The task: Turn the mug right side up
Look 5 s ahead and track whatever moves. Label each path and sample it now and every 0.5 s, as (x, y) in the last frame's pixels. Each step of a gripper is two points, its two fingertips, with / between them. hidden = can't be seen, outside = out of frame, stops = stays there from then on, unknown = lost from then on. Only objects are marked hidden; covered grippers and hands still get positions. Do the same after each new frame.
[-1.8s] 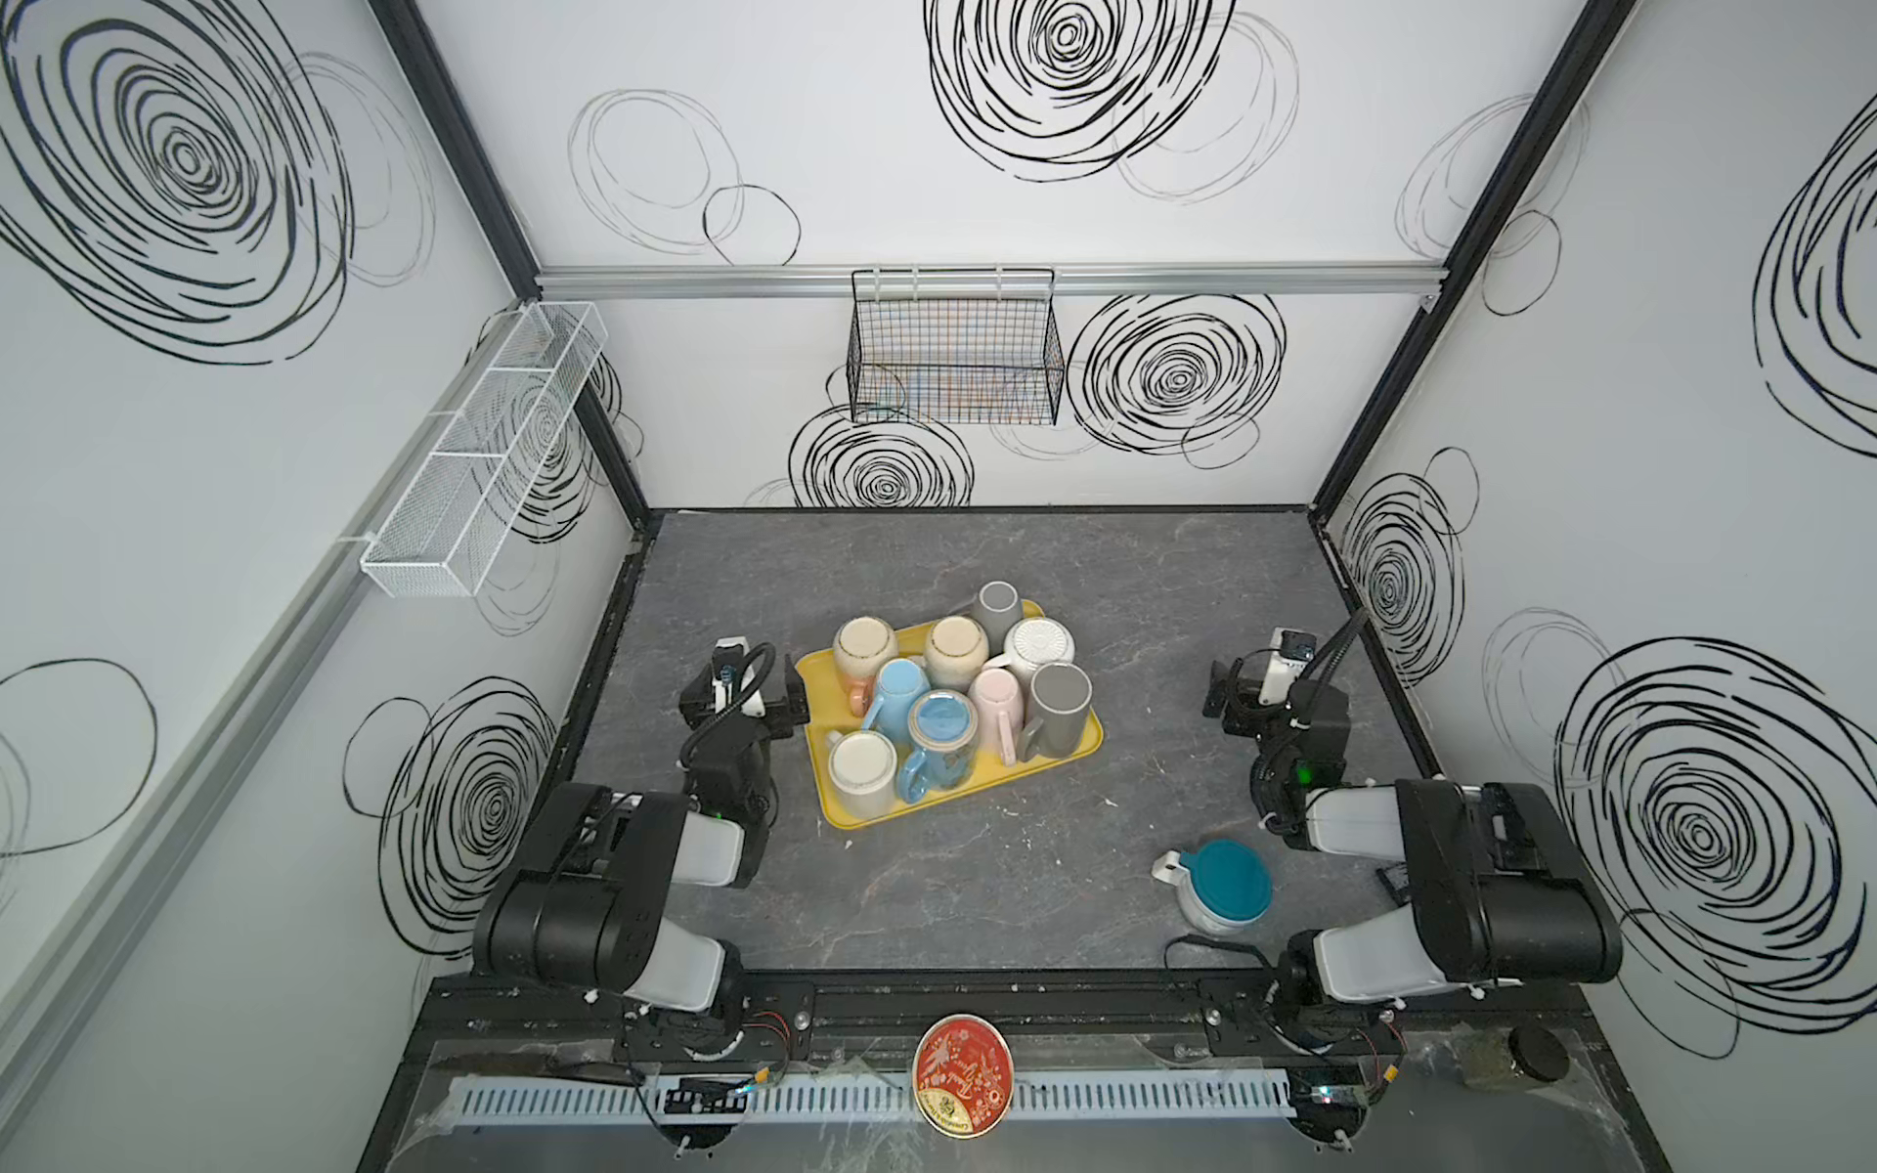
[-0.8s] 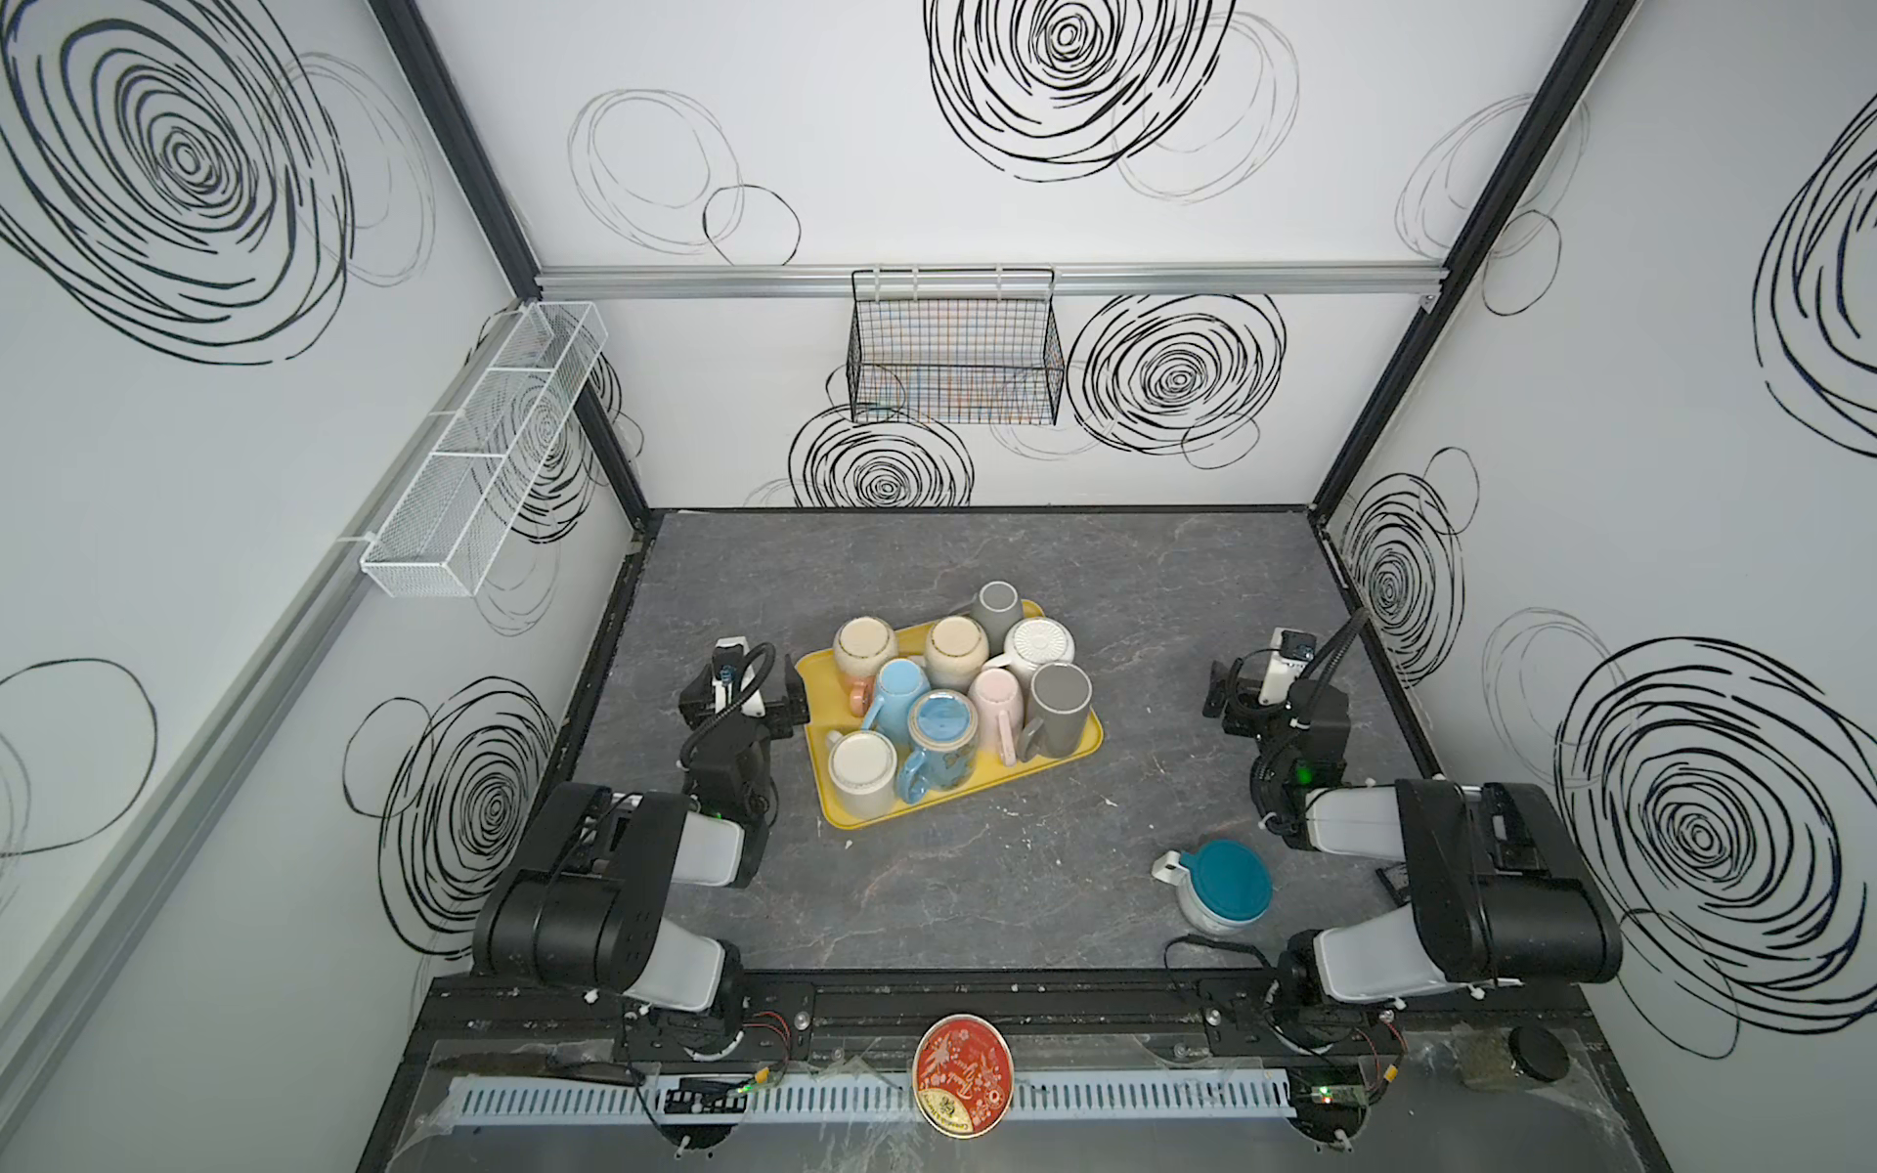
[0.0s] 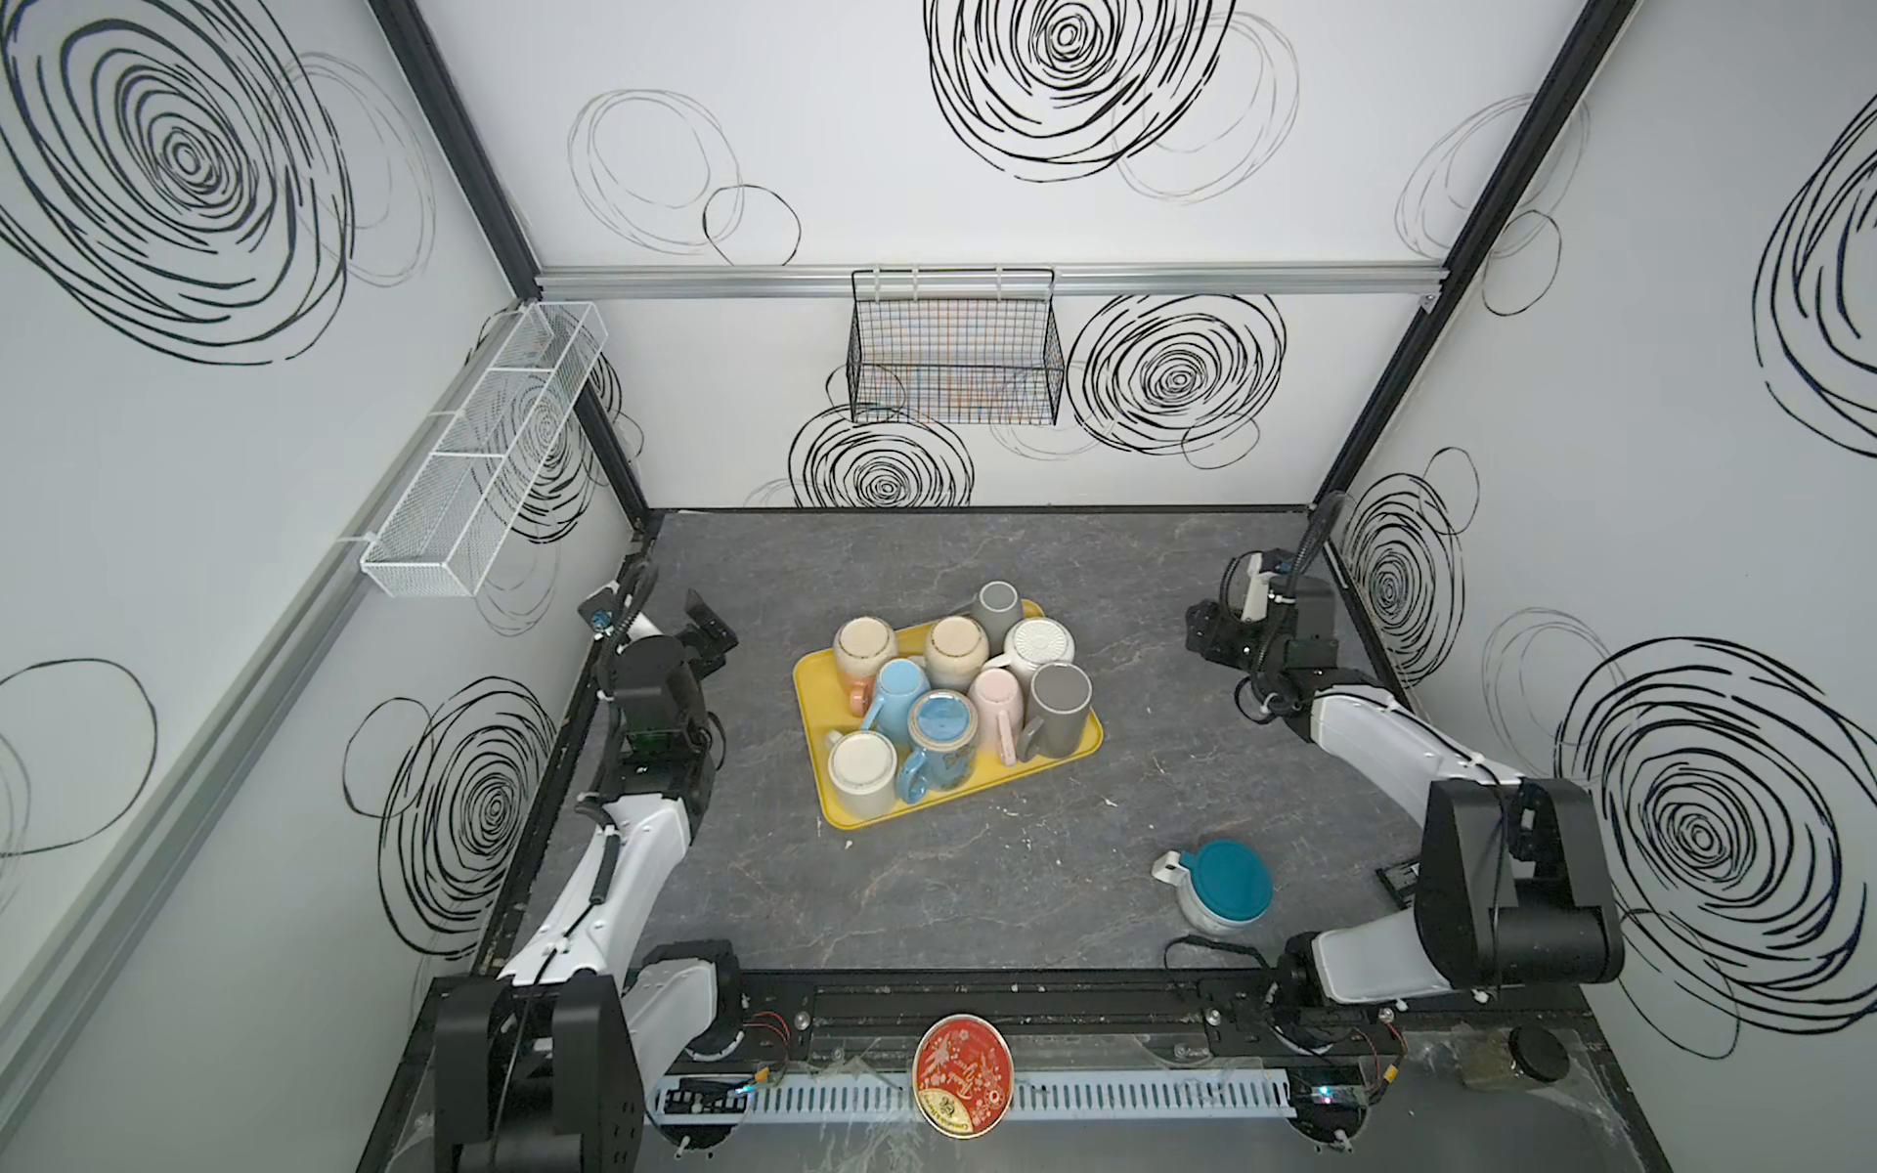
yellow tray: (947, 713) (947, 713) (961, 706) (1033, 676) (1134, 638) (1163, 630) stops
blue patterned mug with yellow interior: (938, 739) (938, 739) (950, 732) (1031, 697) (1144, 656) (1174, 646) (1178, 645) (1183, 645) (1184, 642) (1180, 632) (1186, 607)
white mug with red interior: (862, 771) (862, 771) (876, 762) (960, 727) (1076, 683) (1109, 672) stops
light blue mug: (897, 701) (897, 701) (909, 691) (985, 661) (1095, 623) (1127, 613) stops
cream and orange mug: (862, 657) (862, 657) (874, 650) (947, 622) (1056, 588) (1089, 578) stops
beige mug: (956, 651) (956, 651) (968, 646) (1041, 617) (1146, 582) (1177, 572) stops
pink mug: (997, 710) (997, 710) (1009, 705) (1085, 671) (1192, 625) (1224, 616) stops
wide white mug: (1035, 651) (1035, 651) (1049, 649) (1121, 620) (1222, 587) (1253, 578) stops
large grey mug: (1056, 710) (1056, 710) (1068, 707) (1141, 674) (1248, 633) (1282, 622) stops
small grey mug: (994, 610) (994, 610) (1008, 605) (1078, 578) (1181, 548) (1212, 540) stops
robot's left gripper: (628, 638)/(694, 596) (768, 769)/(803, 742) (820, 751)/(830, 742) (905, 715)/(908, 713) (1027, 667)/(1030, 665) (1040, 669)/(1064, 657) (996, 662)/(1027, 654) (983, 682)/(1015, 674) (984, 673)/(1018, 665) (984, 669)/(1018, 662) (982, 656)/(1016, 648)
robot's right gripper: (1190, 610)/(1239, 624) (1098, 658)/(1136, 662) (1066, 680)/(1107, 679) (1150, 650)/(1192, 660) (1182, 661)/(1226, 674) (1144, 682)/(1188, 694) (1151, 655)/(1194, 668) (1176, 664)/(1201, 671) (1176, 673)/(1197, 677) (1179, 677)/(1191, 678) (1184, 652)/(1197, 653)

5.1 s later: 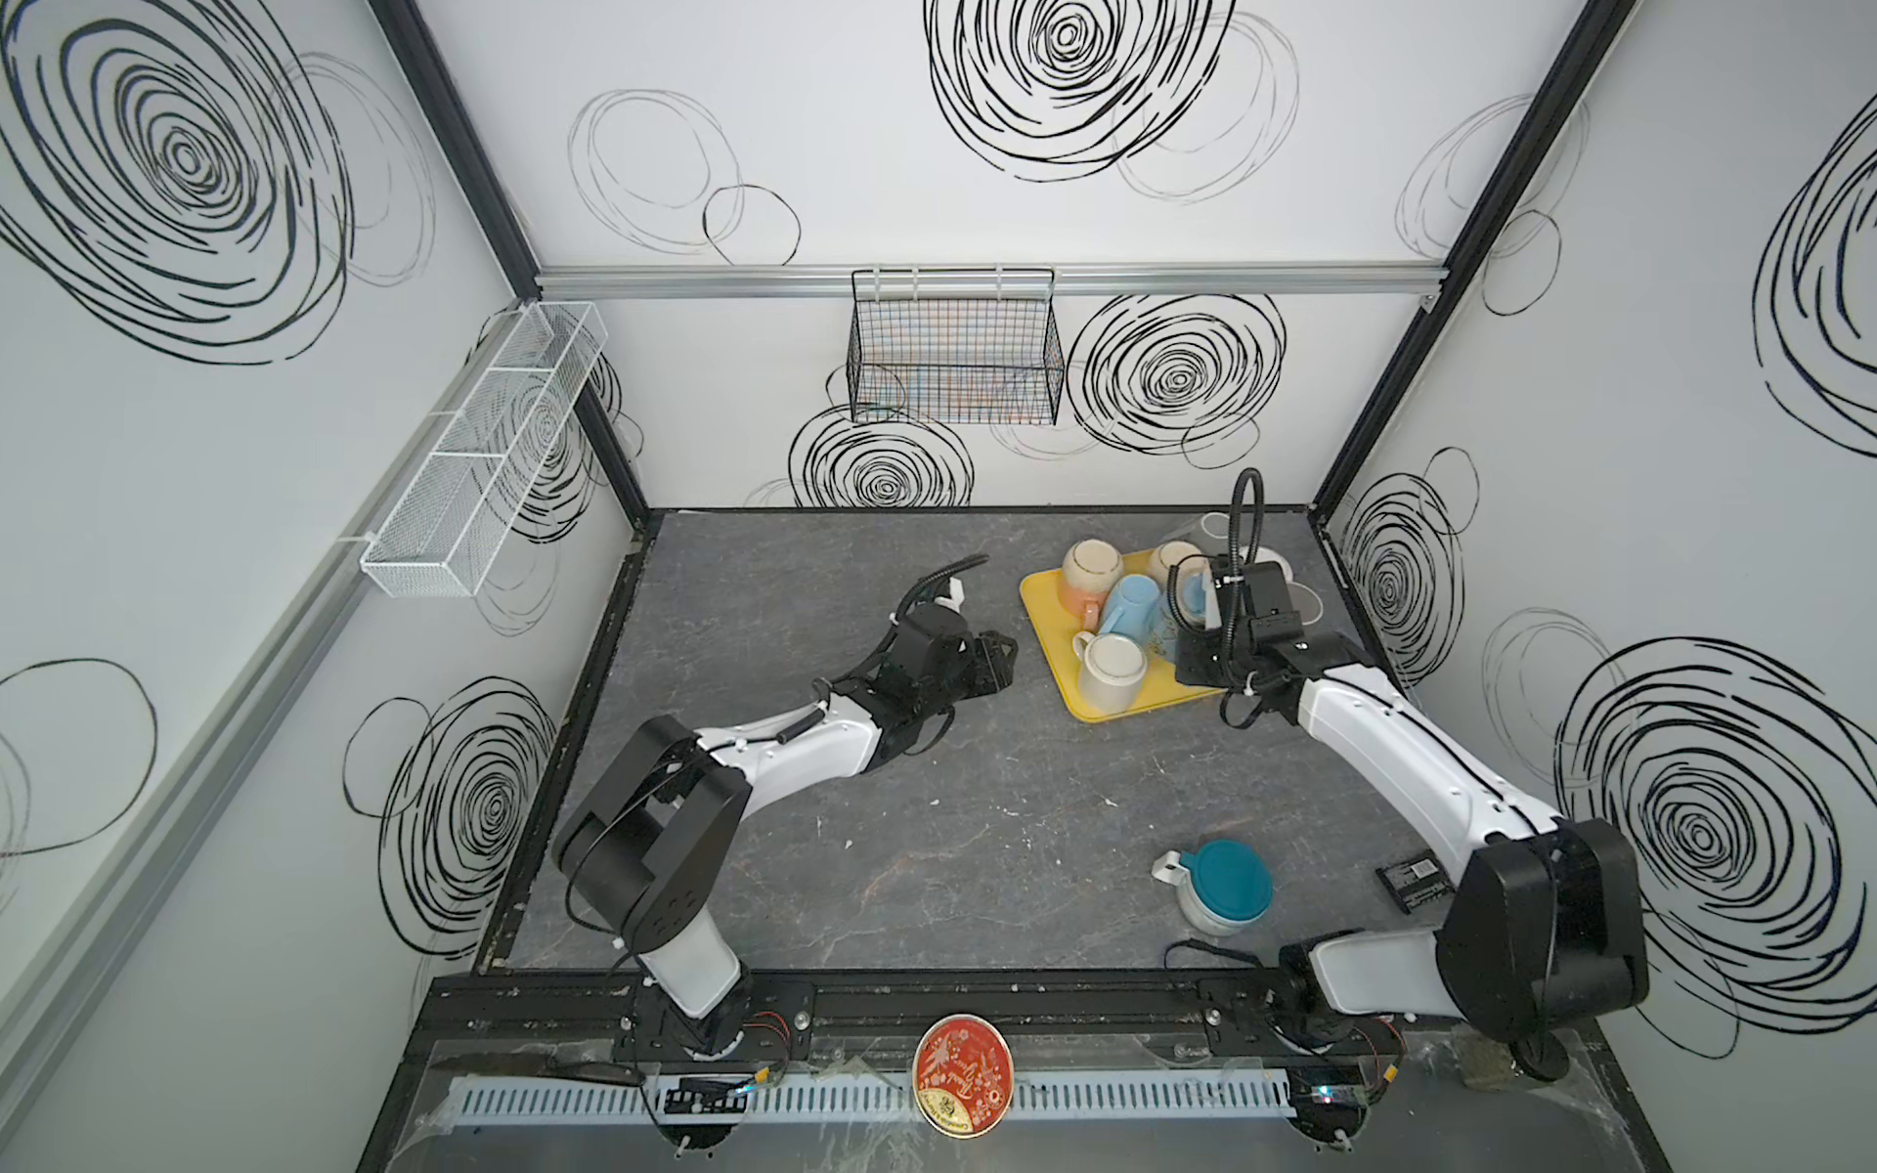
blue patterned mug with yellow interior: (1188, 601) (1141, 575) (1042, 556) (1022, 549) (1012, 537) (1001, 571) (982, 621) (930, 615) (858, 573) (790, 566) (768, 566)
robot's left gripper: (981, 653)/(1014, 645) (988, 646)/(1018, 635) (1015, 629)/(1031, 622) (1022, 606)/(1030, 599) (1022, 585)/(1023, 582) (1009, 611)/(1011, 606) (982, 657)/(986, 650) (924, 664)/(933, 658) (839, 580)/(852, 580) (770, 581)/(783, 581) (746, 583)/(770, 584)
robot's right gripper: (1187, 648)/(1199, 649) (1141, 615)/(1152, 615) (1044, 594)/(1051, 593) (1028, 586)/(1032, 586) (1023, 574)/(1026, 575) (1020, 590)/(1031, 596) (1027, 609)/(1047, 617) (1039, 619)/(1062, 624) (1068, 629)/(1100, 630) (1081, 655)/(1116, 654) (1074, 668)/(1112, 665)

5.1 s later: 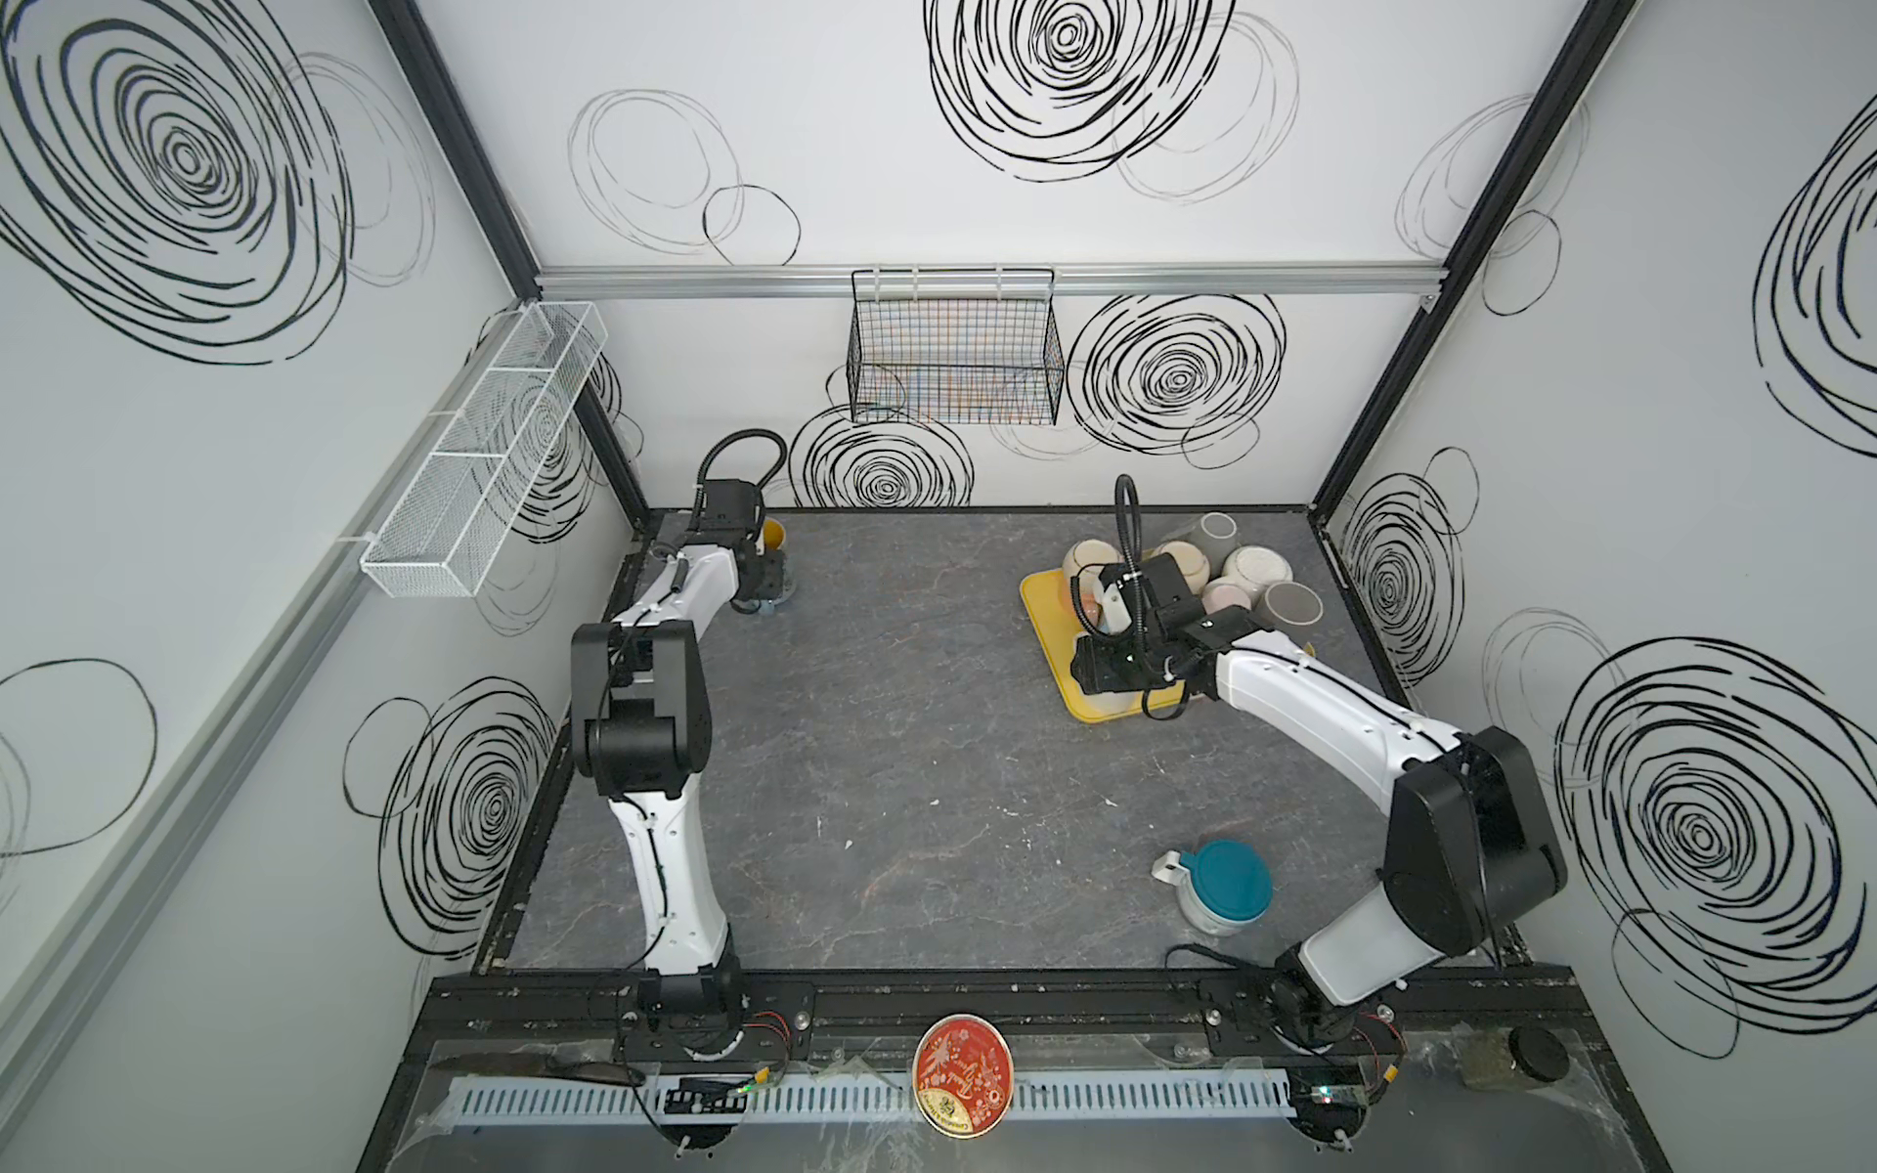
white mug with red interior: (1112, 672) (1112, 672) (1112, 672) (1112, 672) (1116, 671) (1132, 668) (1139, 666) (1147, 664) (1156, 659) stops
robot's left gripper: (740, 580)/(768, 581) (737, 551)/(771, 549) (977, 635)/(1006, 638) (1057, 615)/(1084, 613) (1066, 629)/(1093, 627) (1068, 680)/(1096, 680) (1114, 711)/(1142, 714) (1075, 719)/(1104, 721) stops
robot's right gripper: (1072, 669)/(1110, 665) (1081, 670)/(1121, 667) (1113, 674)/(1150, 682) (1105, 696)/(1134, 705) (1102, 703)/(1129, 713) (1136, 690)/(1164, 701) (1136, 694)/(1170, 705) (1114, 675)/(1157, 683) (1144, 686)/(1165, 689) (1166, 689)/(1182, 691) (1167, 689)/(1176, 689)

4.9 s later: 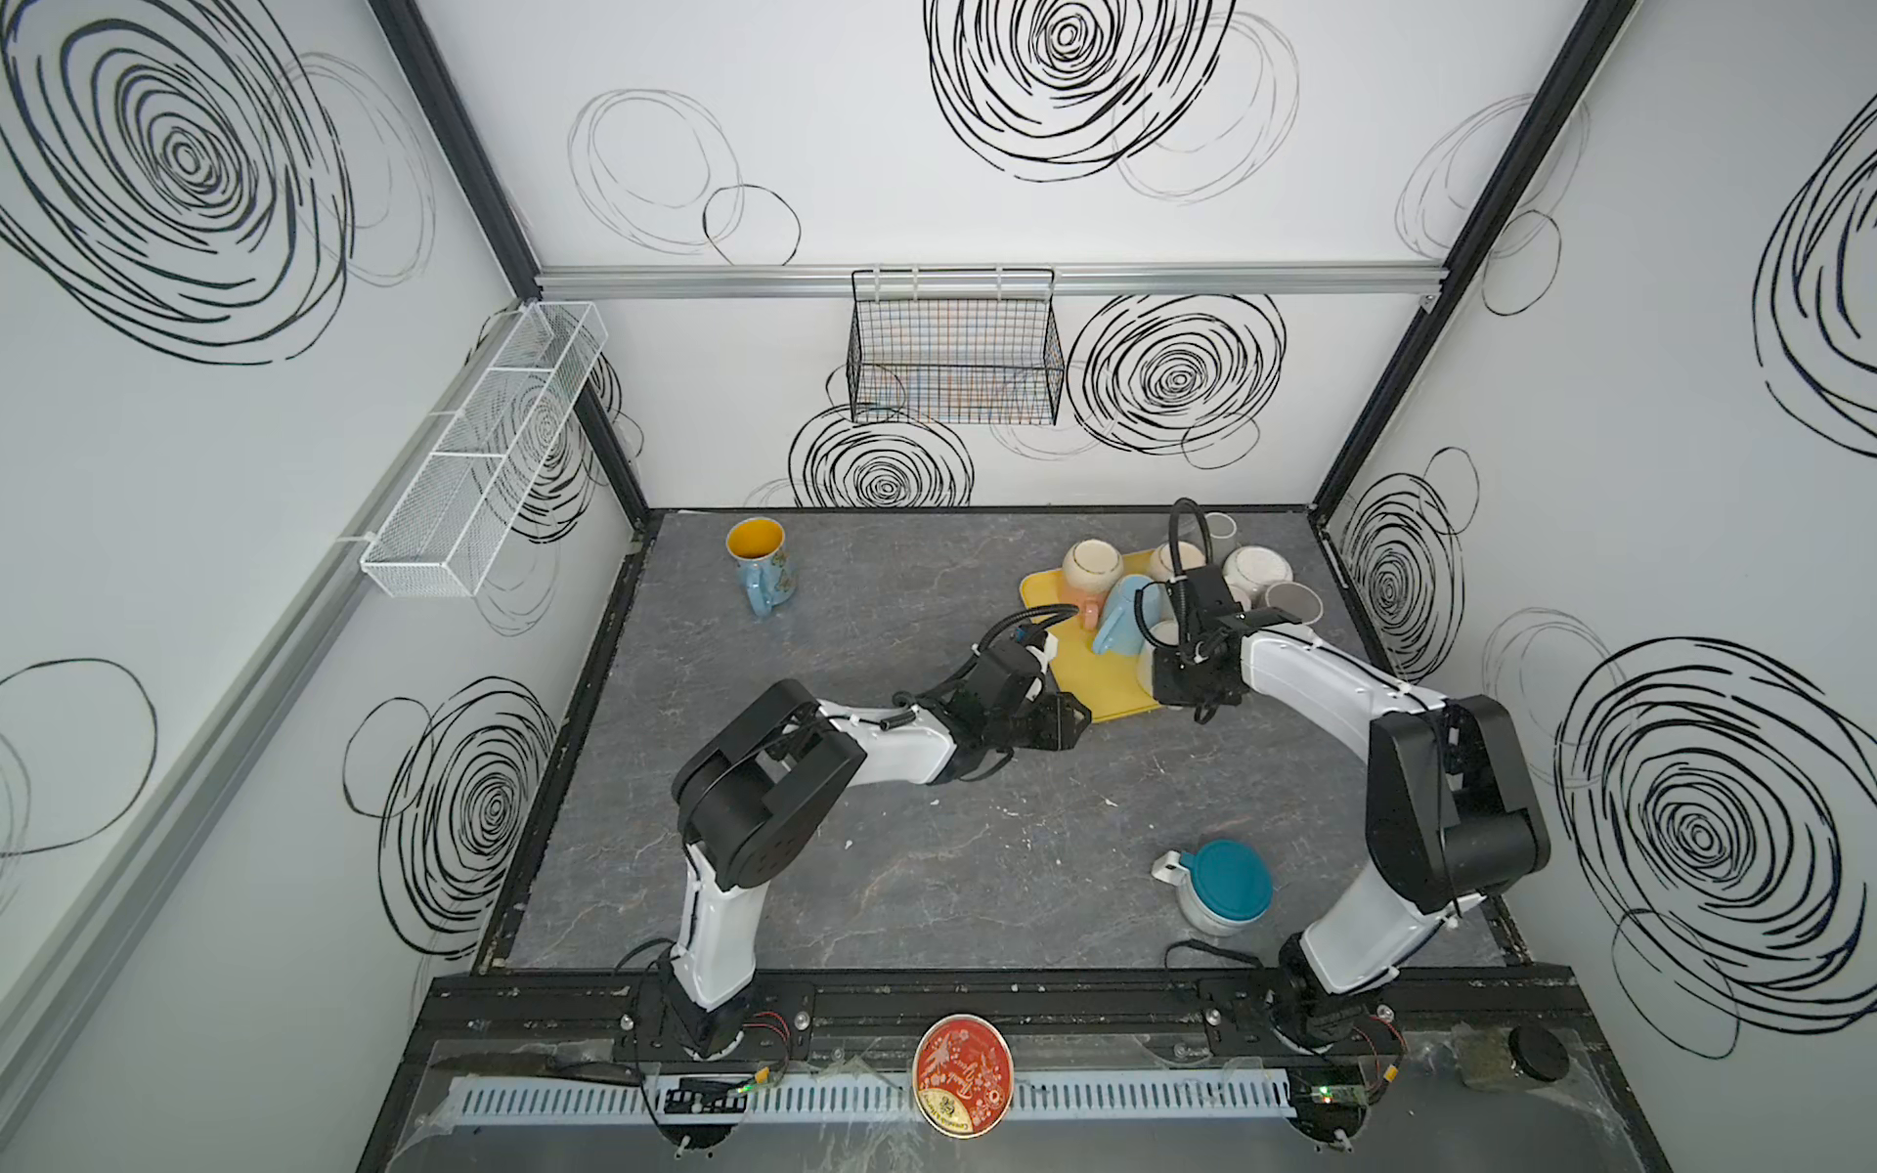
white mug with red interior: (1167, 651) (1144, 638) (1118, 614) (1062, 576) (1024, 557) (1012, 554) (1003, 551) (957, 575) (918, 572) (871, 566) (839, 566)
robot's left gripper: (1063, 716)/(1092, 718) (1040, 702)/(1069, 703) (1001, 673)/(1031, 671) (1001, 627)/(1019, 621) (1009, 619)/(1020, 611) (1021, 601)/(1026, 594) (1013, 596)/(1014, 593) (963, 625)/(970, 621) (905, 609)/(915, 607) (864, 595)/(874, 594) (829, 592)/(838, 591)
robot's right gripper: (1172, 688)/(1181, 688) (1154, 697)/(1163, 697) (1123, 654)/(1131, 655) (1069, 608)/(1074, 609) (1036, 601)/(1038, 601) (1023, 600)/(1026, 600) (1019, 593)/(1023, 594) (1047, 595)/(1062, 600) (1084, 610)/(1101, 620) (1096, 634)/(1119, 644) (1092, 641)/(1116, 652)

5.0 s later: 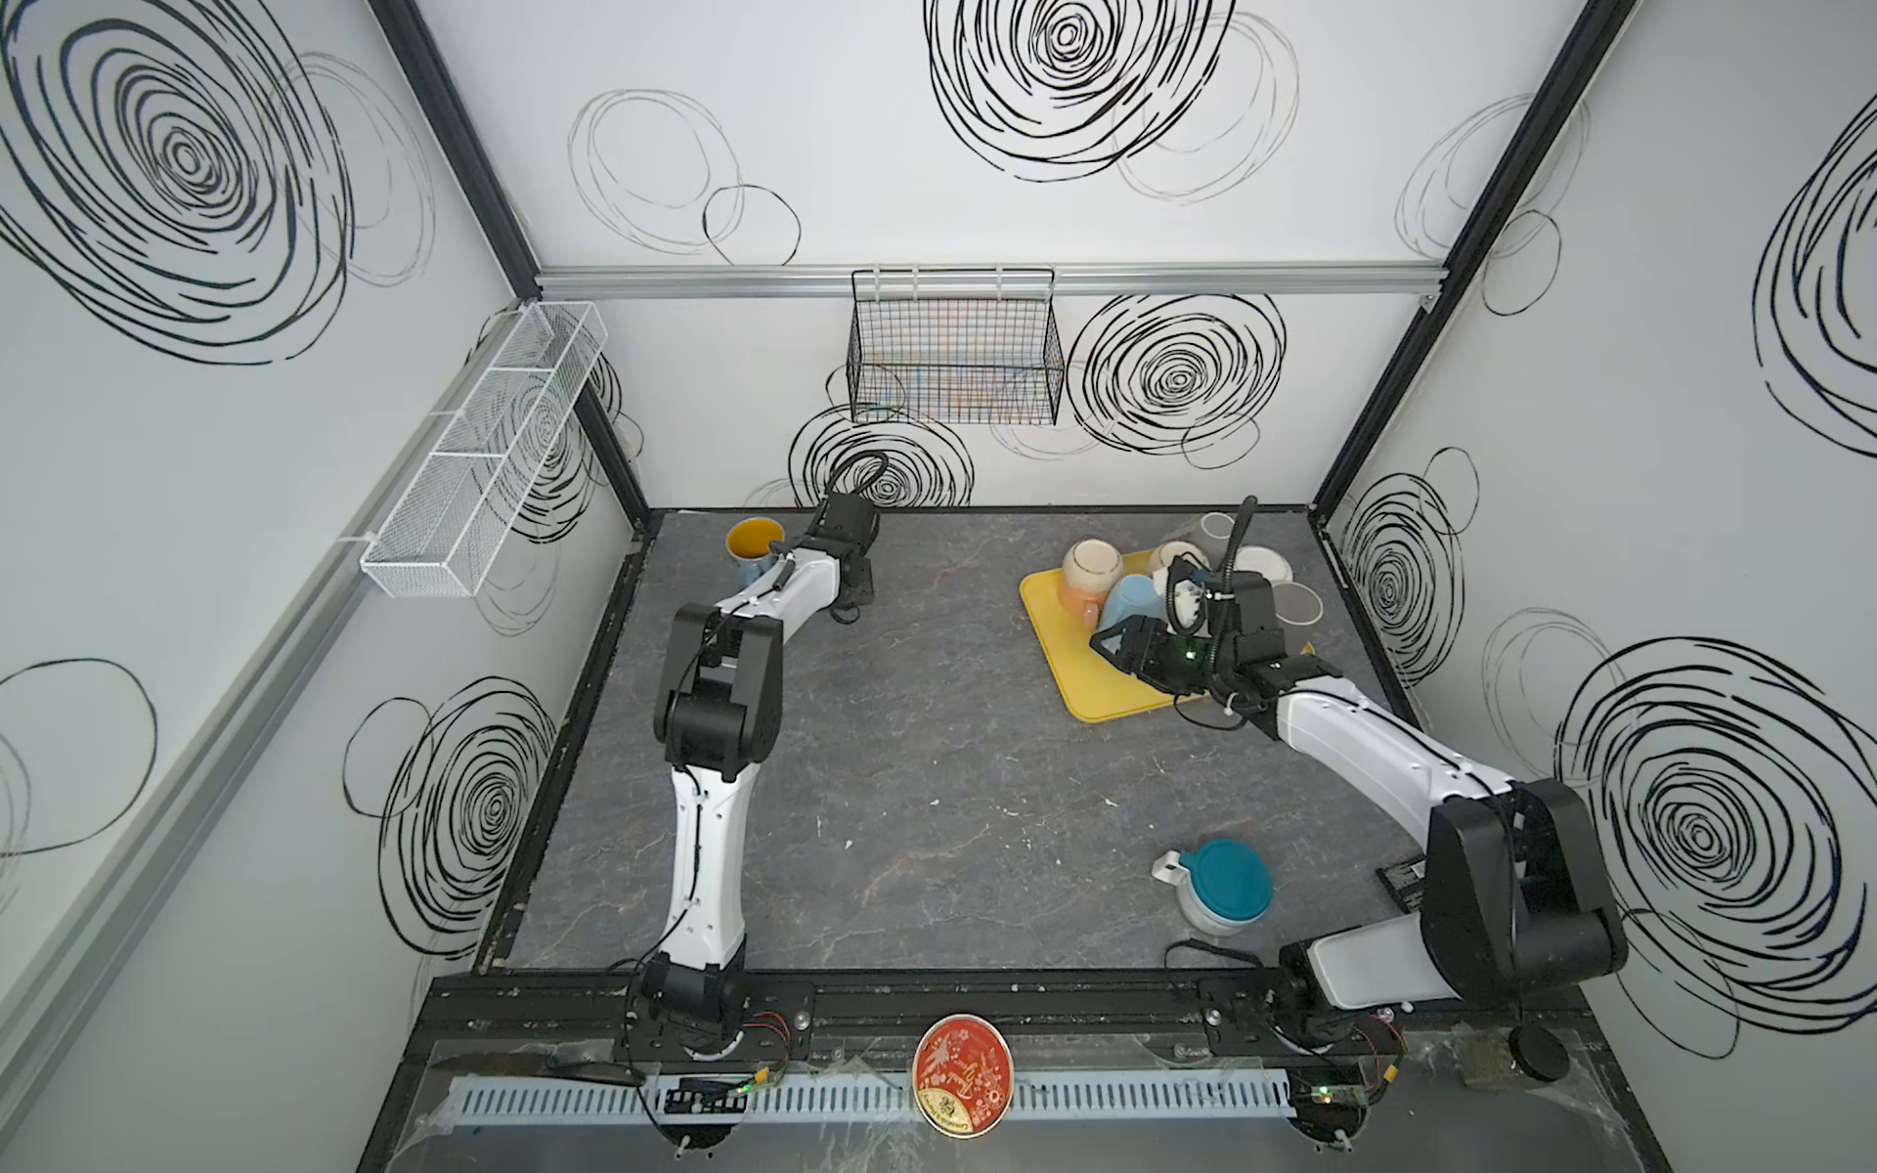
robot's left gripper: (829, 592)/(838, 591) (812, 592)/(822, 592) (792, 613)/(816, 611) (770, 593)/(810, 588) (908, 661)/(950, 668) (997, 701)/(1039, 715) (965, 685)/(1007, 693) (959, 699)/(1000, 704) (988, 700)/(1028, 704) (1018, 673)/(1057, 676) (1014, 679)/(1052, 682)
robot's right gripper: (1092, 641)/(1116, 652) (1089, 642)/(1112, 654) (1088, 643)/(1112, 655) (1112, 646)/(1142, 658) (1133, 682)/(1169, 694) (1118, 688)/(1158, 698) (1104, 663)/(1145, 674) (1069, 631)/(1113, 643) (1100, 591)/(1148, 602) (1124, 586)/(1169, 595) (1123, 593)/(1160, 599)

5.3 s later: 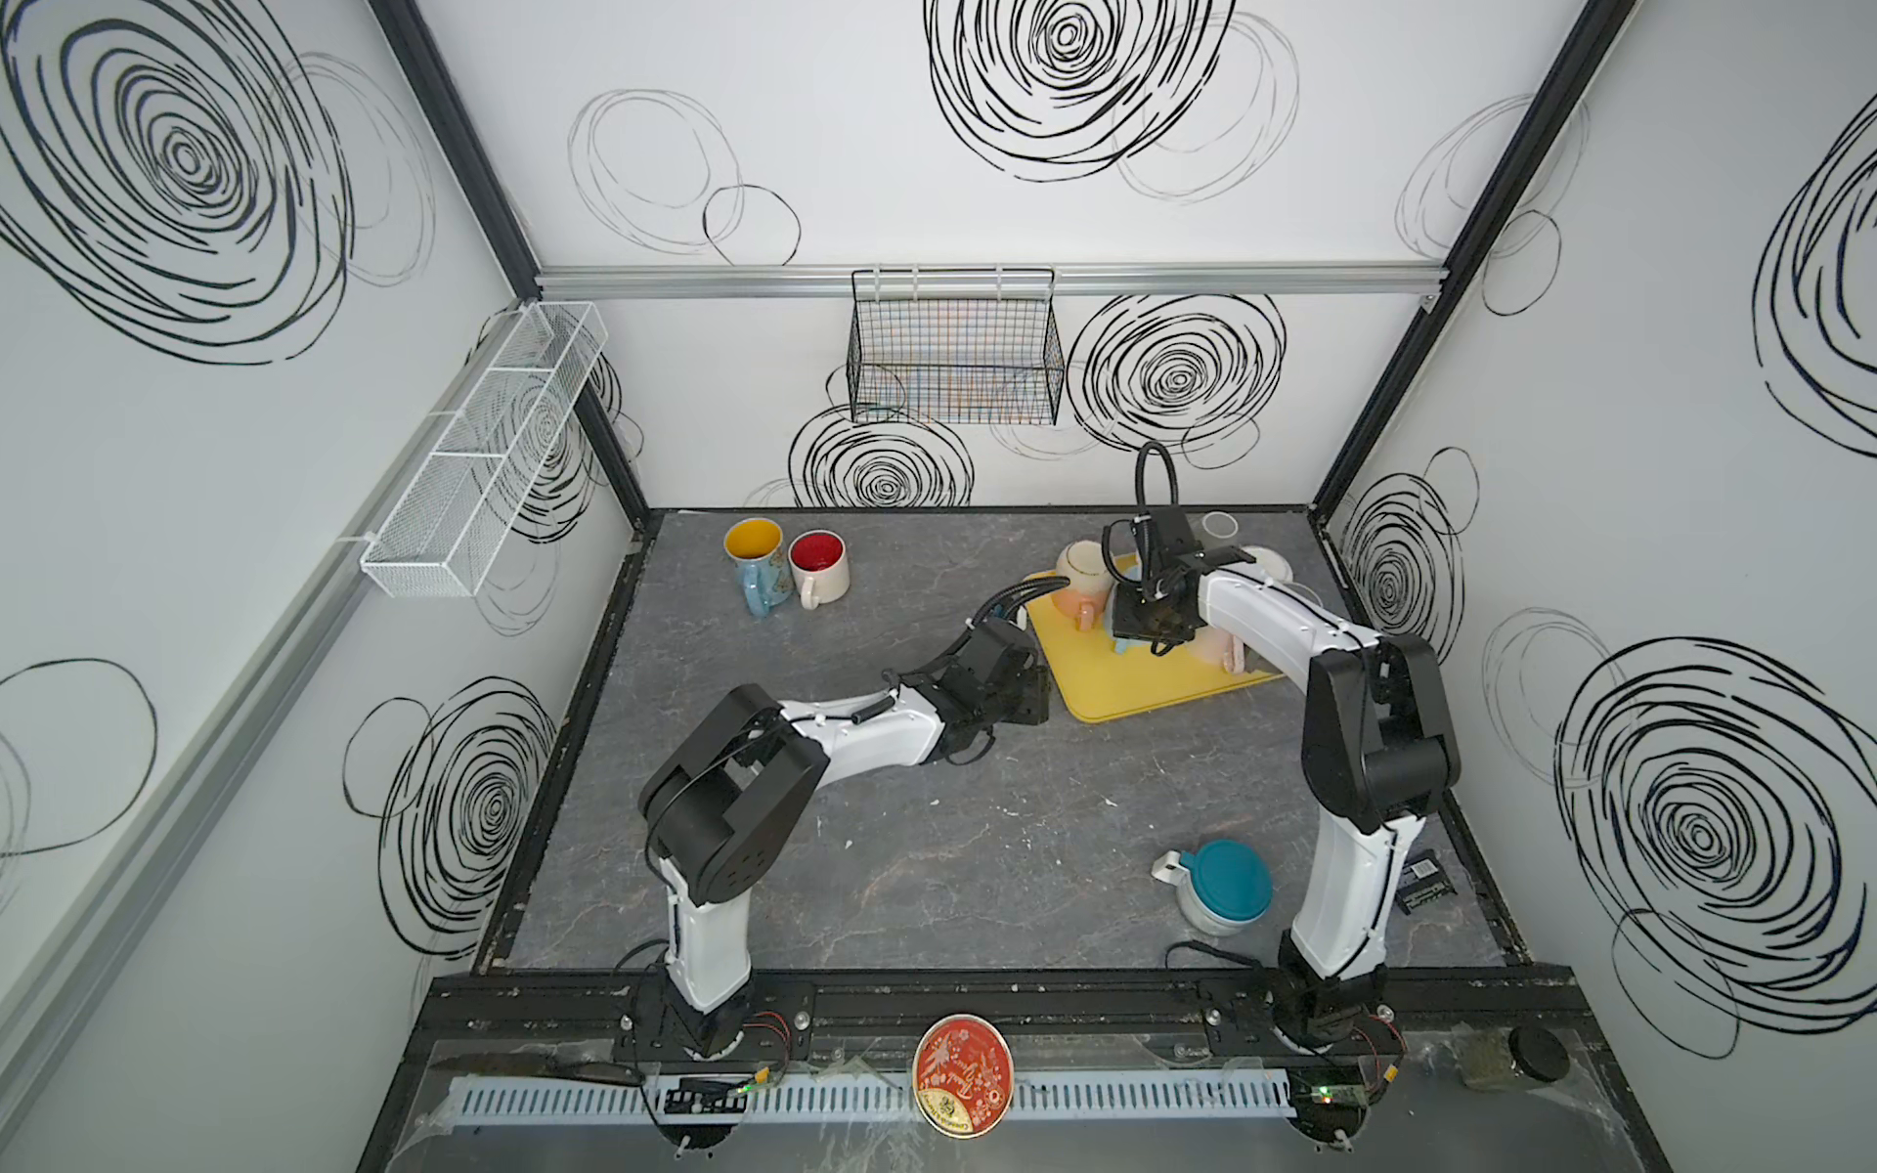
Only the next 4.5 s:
light blue mug: (1138, 613) (1138, 613) (1138, 616) (1135, 631) (1130, 651) (1131, 651) (1128, 649) (1120, 646) (1106, 608) (1057, 566)
robot's left gripper: (1013, 681)/(1051, 684) (1014, 685)/(1052, 688) (1022, 691)/(1060, 695) (1024, 692)/(1062, 696) (1021, 692)/(1059, 695) (1020, 696)/(1058, 699) (1018, 697)/(1057, 700) (995, 678)/(1033, 678) (1003, 661)/(1038, 656) (989, 610)/(1017, 602)
robot's right gripper: (1120, 620)/(1149, 623) (1124, 623)/(1153, 626) (1131, 633)/(1144, 634) (1136, 661)/(1143, 662) (1128, 688)/(1151, 690) (1128, 665)/(1142, 665) (1132, 666)/(1139, 666) (1126, 671)/(1133, 672) (1109, 636)/(1114, 638) (1065, 598)/(1068, 599)

